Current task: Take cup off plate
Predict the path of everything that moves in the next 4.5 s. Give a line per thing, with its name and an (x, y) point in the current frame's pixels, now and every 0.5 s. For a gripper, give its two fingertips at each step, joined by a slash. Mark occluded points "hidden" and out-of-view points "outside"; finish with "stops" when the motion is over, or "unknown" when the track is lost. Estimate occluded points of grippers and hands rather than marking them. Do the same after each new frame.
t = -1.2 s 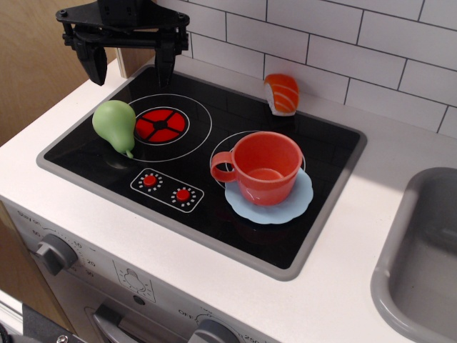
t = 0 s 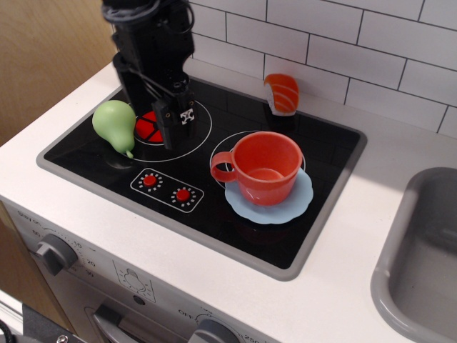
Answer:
red cup: (262, 168) (262, 168) (262, 168) (264, 167) (269, 162) (249, 122) (220, 92) (207, 106) (201, 114) (201, 114)
black robot gripper: (141, 118)/(171, 149) (165, 128)/(189, 167) (191, 145)/(209, 189) (208, 165)/(217, 197) (214, 174)/(218, 191) (196, 147)/(206, 160) (173, 124)/(190, 135) (165, 131)/(186, 142) (159, 131)/(193, 146) (154, 125)/(207, 146)

